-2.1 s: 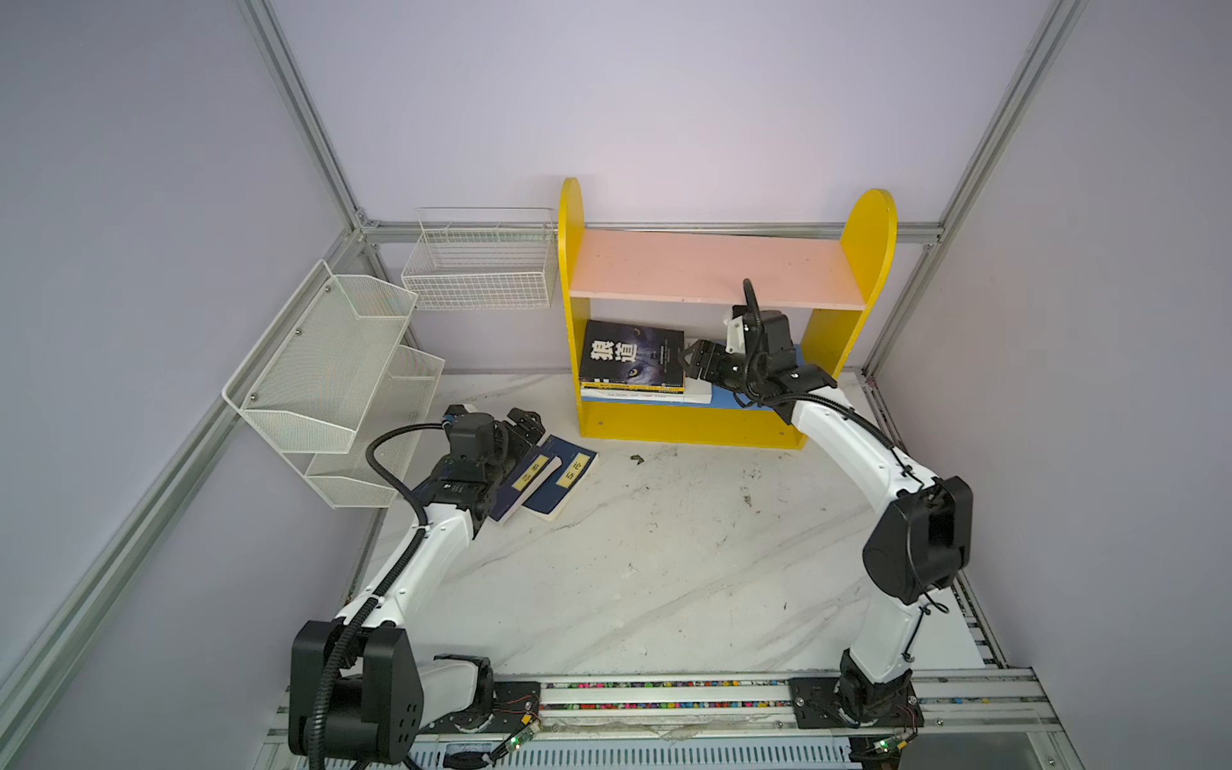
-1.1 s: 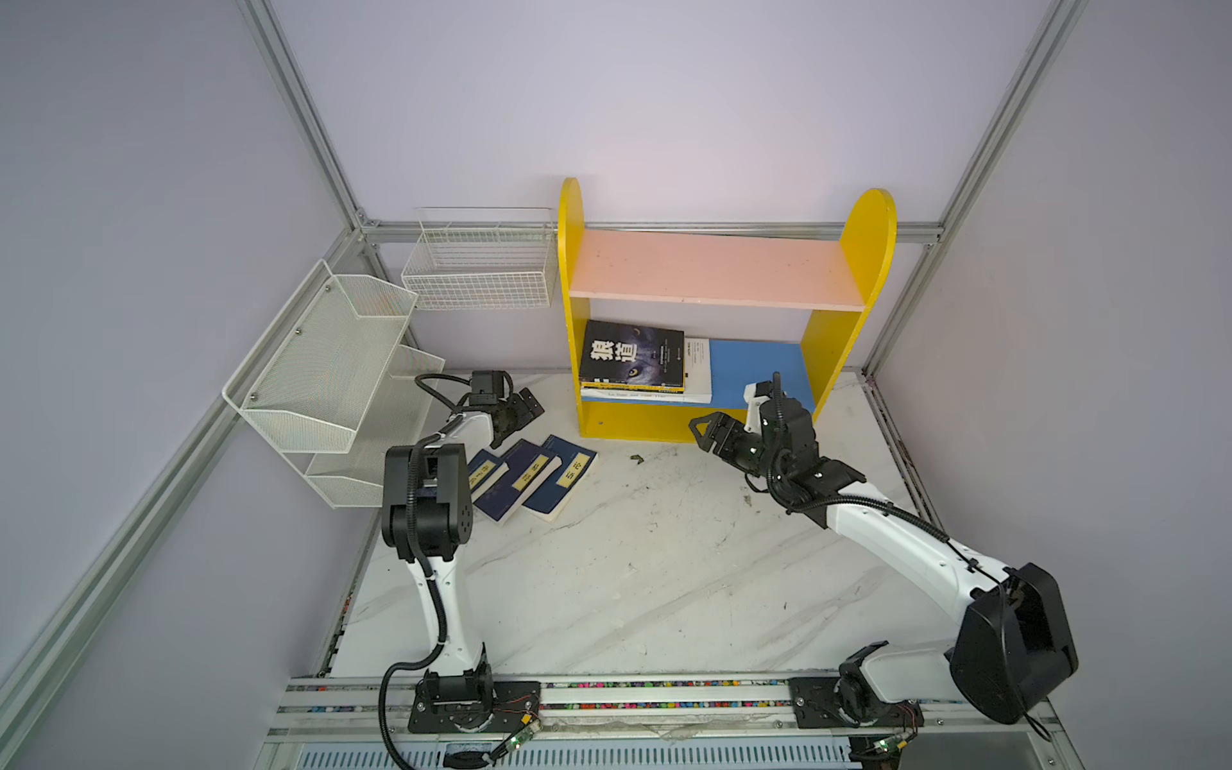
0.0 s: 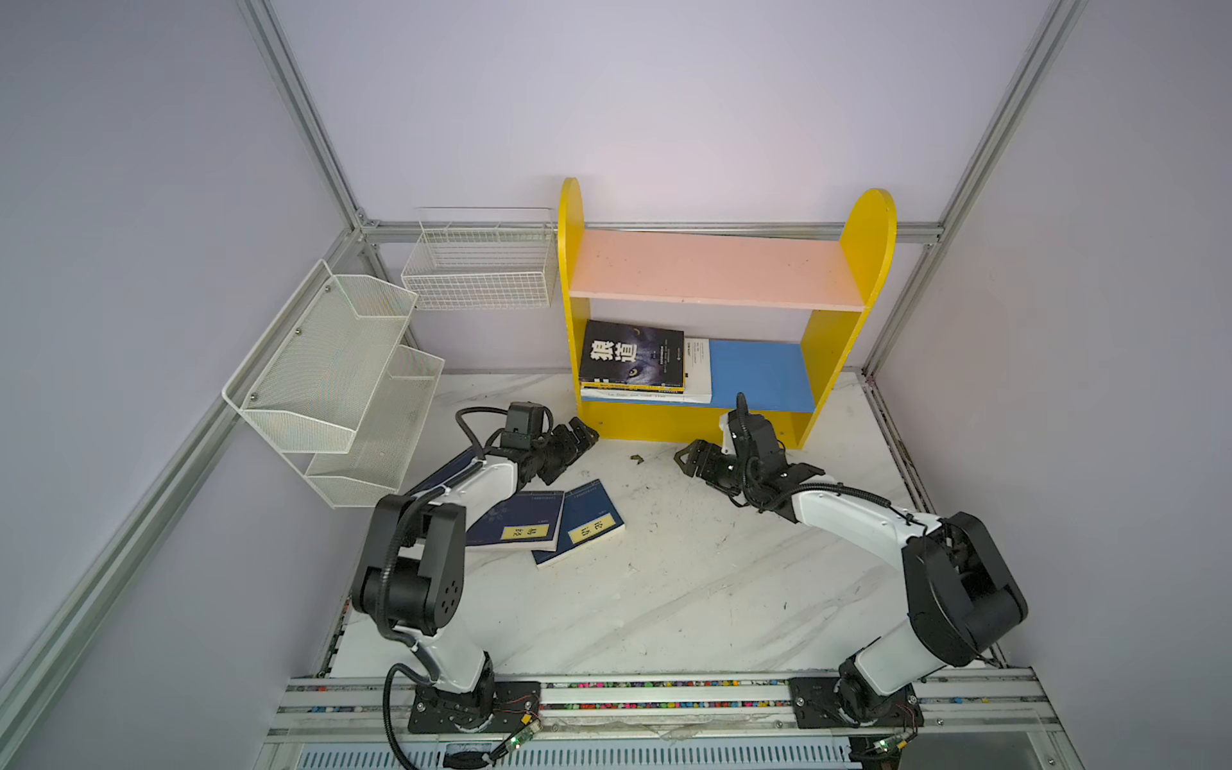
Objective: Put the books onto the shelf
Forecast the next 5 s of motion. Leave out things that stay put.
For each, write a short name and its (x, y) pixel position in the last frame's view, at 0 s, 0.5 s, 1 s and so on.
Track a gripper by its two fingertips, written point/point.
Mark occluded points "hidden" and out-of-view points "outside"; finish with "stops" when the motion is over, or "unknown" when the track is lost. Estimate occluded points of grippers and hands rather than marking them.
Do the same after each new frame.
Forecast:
dark navy book with yellow label: (516, 520) (516, 520) (516, 520) (516, 520) (522, 520) (529, 522) (529, 522) (576, 504) (615, 491) (638, 484) (639, 487)
blue book with yellow label: (576, 522) (576, 522) (576, 522) (576, 522) (581, 522) (591, 522) (591, 522) (589, 522) (628, 504) (649, 493) (646, 493)
robot's left gripper: (568, 462)/(597, 435) (488, 499)/(523, 466) (452, 540)/(487, 503) (473, 519)/(506, 487) (514, 521)/(547, 495) (500, 536)/(536, 505) (481, 532)/(515, 501) (536, 528)/(573, 505) (594, 519)/(632, 503) (602, 489)/(644, 481) (587, 472)/(626, 464)
robot's right gripper: (675, 457)/(702, 470) (610, 488)/(636, 491) (597, 505)/(621, 506) (599, 506)/(620, 506) (605, 504)/(624, 505) (616, 502)/(636, 504) (623, 502)/(645, 504) (623, 502)/(645, 504) (675, 488)/(698, 494) (683, 475)/(714, 490) (681, 493)/(708, 511)

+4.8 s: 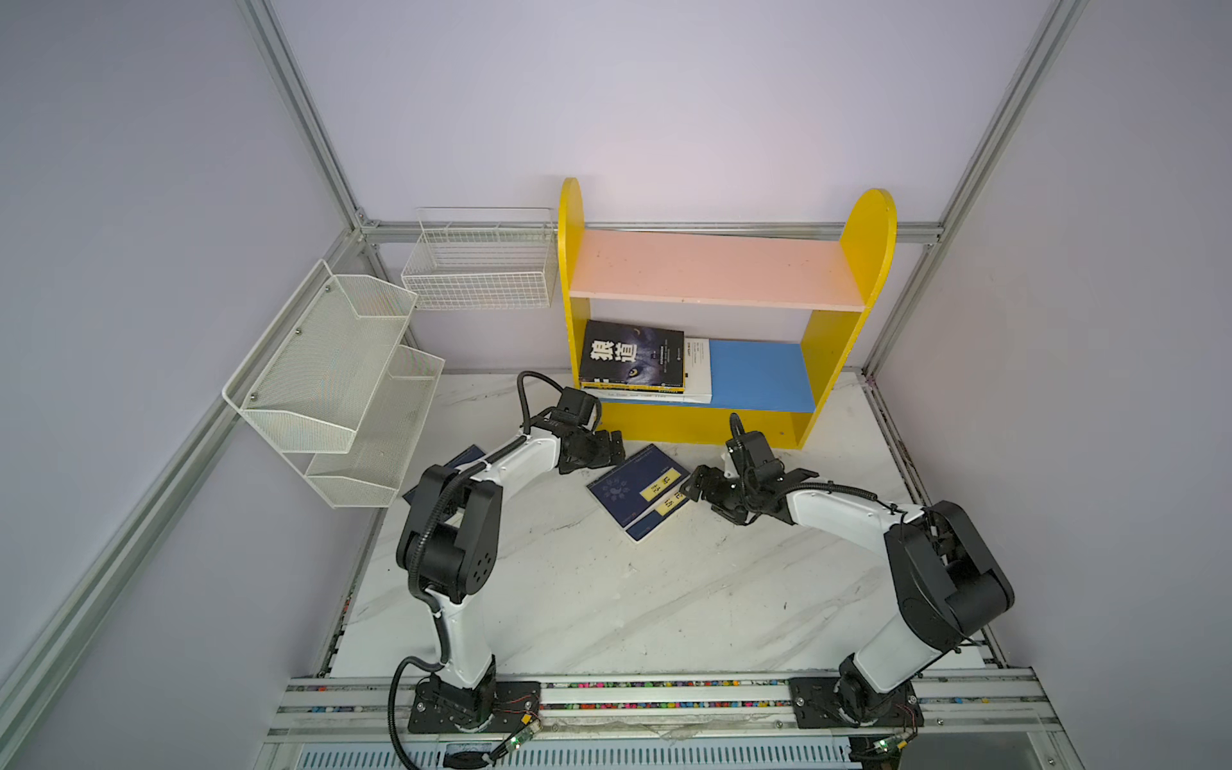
dark navy book with yellow label: (637, 485) (643, 491) (647, 495) (646, 494) (647, 492) (658, 486) (671, 473) (681, 452) (677, 434) (666, 417) (656, 392)
robot's left gripper: (586, 462)/(626, 454) (604, 472)/(641, 464) (636, 492)/(669, 480) (607, 508)/(645, 498) (613, 507)/(651, 498) (631, 516)/(668, 507) (627, 495)/(663, 484) (644, 433)/(665, 416) (655, 408)/(661, 400) (650, 389)/(651, 388) (627, 358)/(628, 356)
robot's right gripper: (682, 489)/(712, 506) (678, 494)/(701, 509) (681, 467)/(701, 478) (682, 485)/(701, 495) (655, 493)/(675, 504) (660, 498)/(670, 505) (684, 478)/(687, 480) (694, 457)/(696, 459) (691, 442)/(692, 444) (686, 426)/(686, 434) (705, 409)/(702, 432)

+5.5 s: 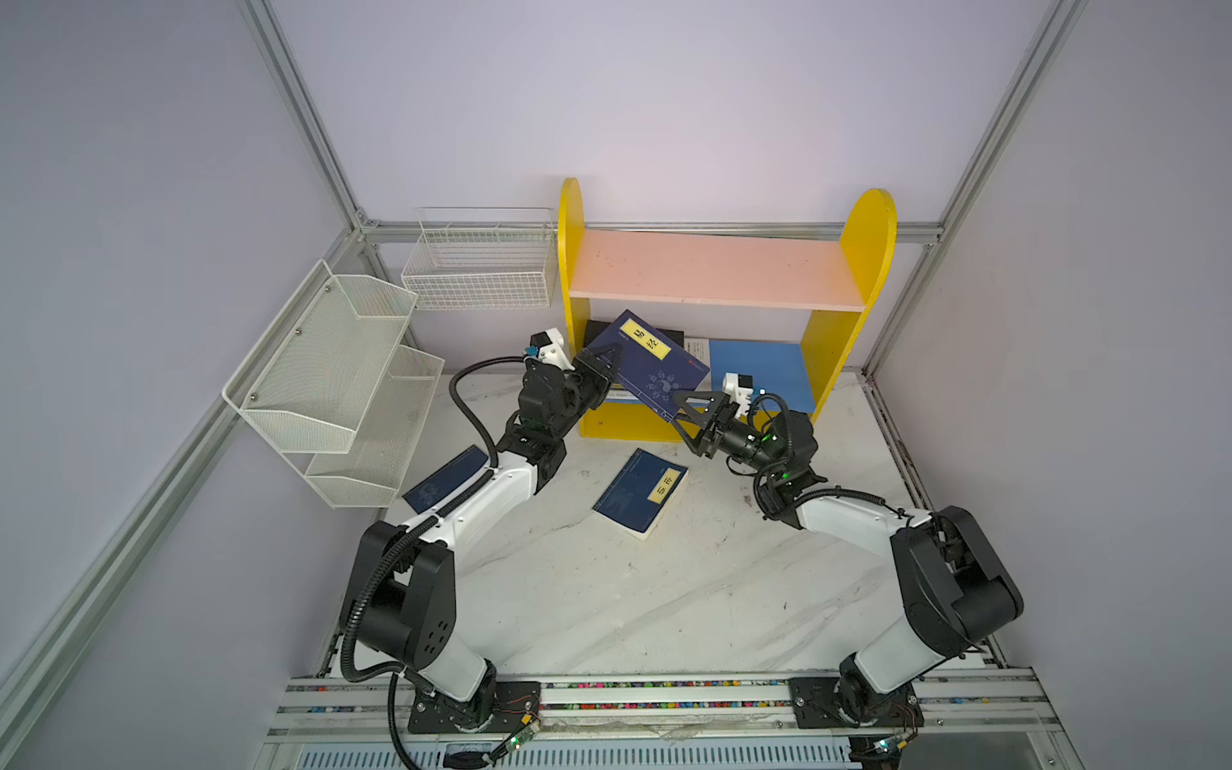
dark navy book with yellow label: (645, 366) (652, 353) (652, 344) (633, 346) (633, 345) (638, 345) (644, 340) (637, 333) (629, 339) stops
robot's left gripper: (619, 348)/(620, 346) (620, 349)/(621, 346) (558, 377)/(577, 347) (508, 443)/(532, 409) (510, 445)/(534, 411) (520, 450)/(543, 416) (526, 454)/(548, 420) (527, 457)/(549, 423) stops
robot's right gripper: (675, 394)/(671, 415) (669, 386)/(669, 389) (674, 358)/(674, 360) (654, 352)/(656, 354) (655, 351)/(657, 355) (661, 342)/(666, 352) (675, 333)/(676, 336) (659, 329)/(660, 332) (655, 333)/(655, 335) (652, 327)/(654, 330) (646, 334)/(650, 341)

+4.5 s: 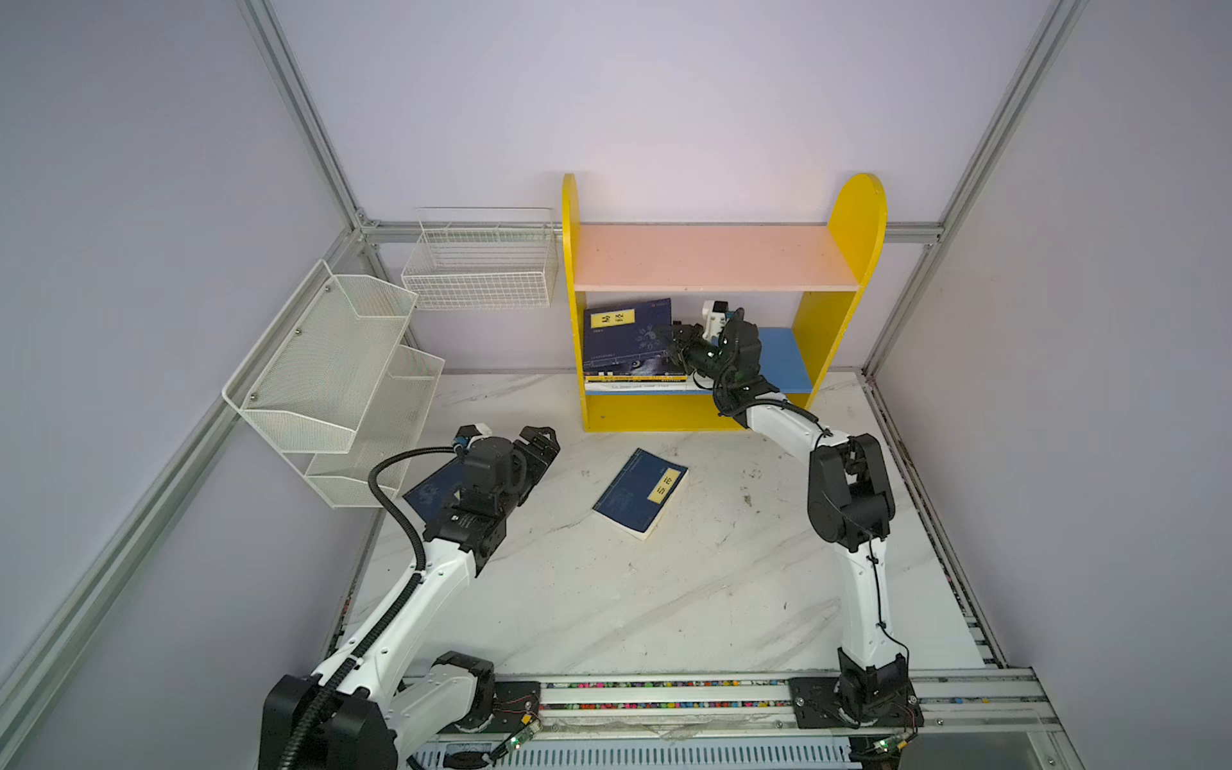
robot's left gripper: (530, 465)/(552, 431) (531, 464)/(553, 429) (532, 468)/(554, 433) (534, 473)/(555, 438) (535, 475)/(555, 441) (535, 478)/(555, 442) (537, 480)/(557, 445) (537, 480)/(557, 444) (536, 481)/(556, 446) (558, 489)/(587, 462) (590, 492)/(623, 475)
robot's right gripper: (653, 327)/(654, 330) (647, 334)/(650, 340) (641, 334)/(657, 348) (635, 337)/(662, 349) (640, 327)/(676, 337) (644, 325)/(677, 335) (650, 340)/(678, 351) (646, 339)/(669, 349) (645, 336)/(672, 347) (687, 372)/(720, 385) (687, 474)/(713, 486)

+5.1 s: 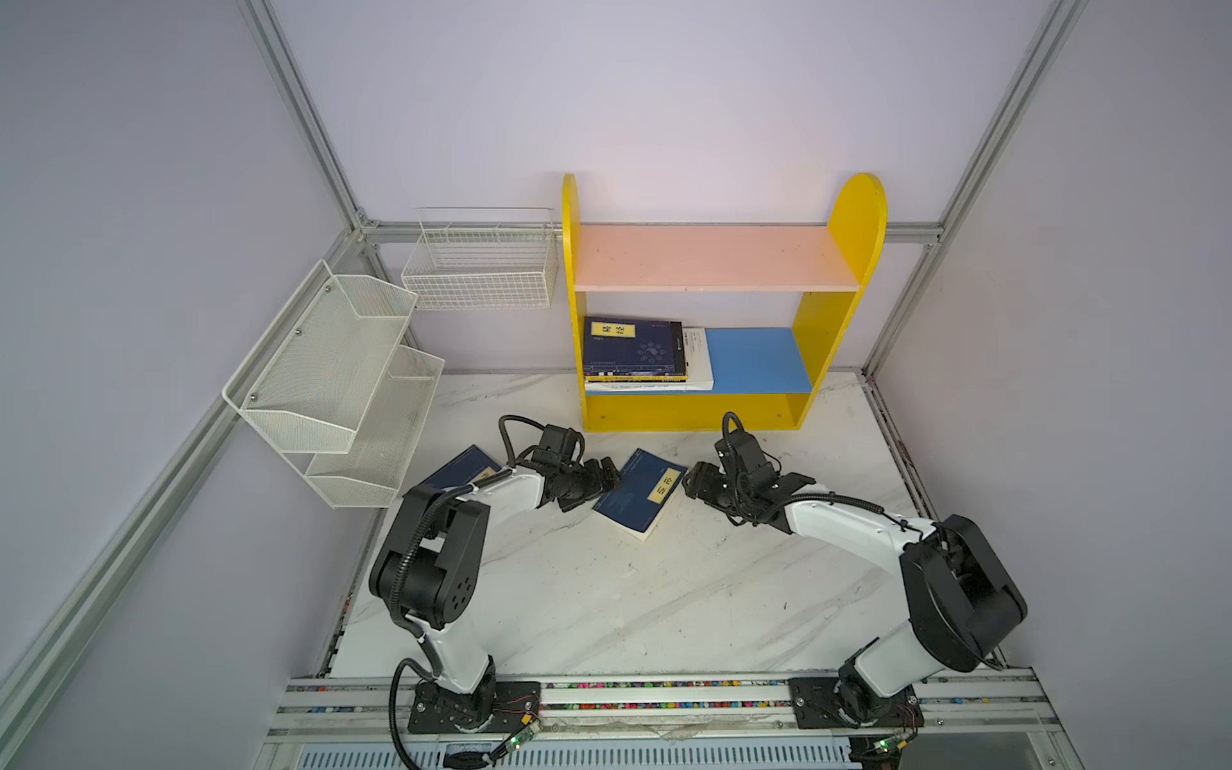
blue book with yellow label: (641, 493) (643, 492) (648, 489) (654, 483) (645, 481) (645, 462) (651, 431) (656, 391) (662, 362) (666, 356) (673, 358)
robot's left gripper: (590, 495)/(623, 479) (601, 497)/(635, 485) (622, 493)/(647, 471) (632, 478)/(648, 453) (642, 469)/(652, 452) (635, 481)/(637, 479) (637, 462)/(640, 460) (647, 373)/(649, 371) (655, 363)/(657, 361) (659, 355)/(661, 352) (647, 362)/(662, 344)
robot's right gripper: (684, 480)/(709, 492) (673, 495)/(689, 501) (669, 484)/(678, 486) (674, 480)/(683, 482) (656, 477)/(665, 478) (653, 479)/(667, 480) (690, 435)/(716, 452) (715, 398)/(727, 425) (681, 401)/(683, 424) (671, 380)/(670, 390) (683, 377)/(682, 381)

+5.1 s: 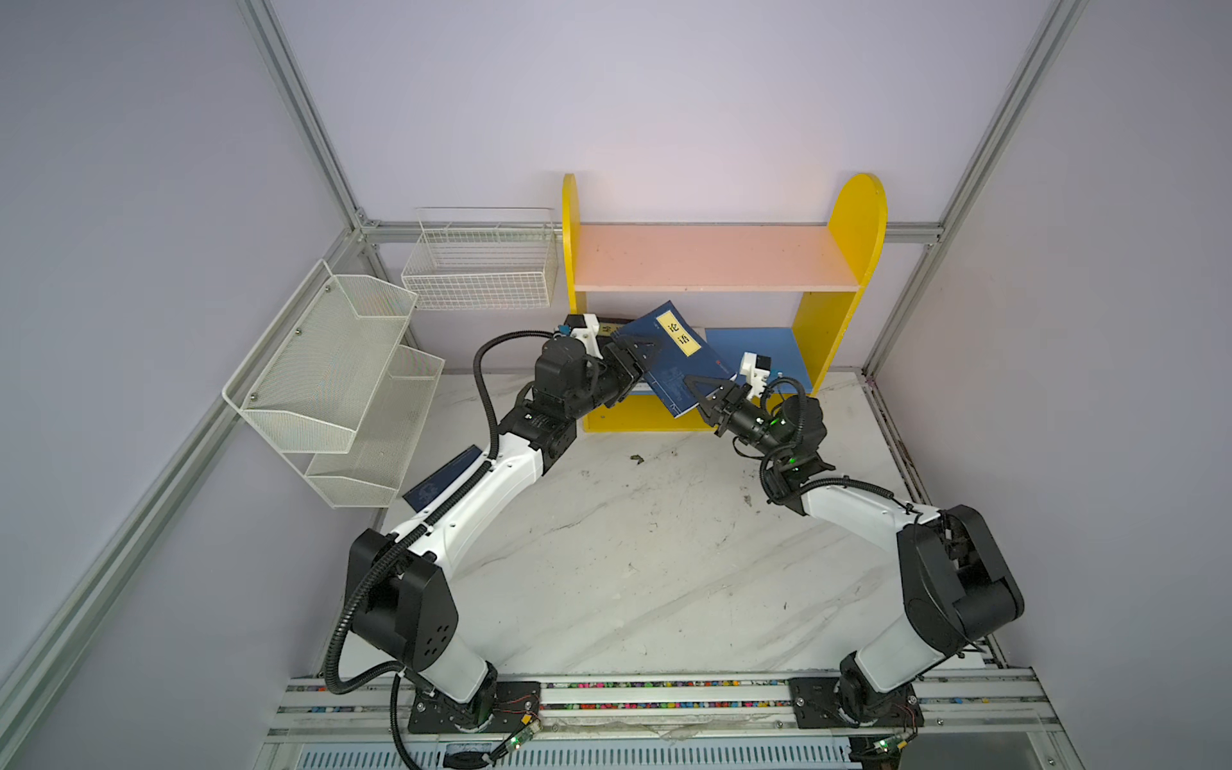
blue book with yellow label: (674, 358) (664, 379) (643, 378) (631, 366) (642, 356) (645, 345) (640, 338) (634, 335) stops
robot's left gripper: (643, 362)/(659, 342) (633, 365)/(642, 355) (624, 360)/(626, 358) (601, 357)/(603, 354) (605, 356)/(607, 351) (583, 384)/(594, 362) (532, 406)/(544, 382) (531, 415)/(543, 389) stops
robot's right gripper: (685, 379)/(685, 382) (679, 396)/(678, 400) (676, 382)/(673, 398) (656, 399)/(655, 413) (662, 388)/(661, 391) (688, 351)/(689, 353) (672, 352)/(674, 354) (662, 352)/(664, 354) stops

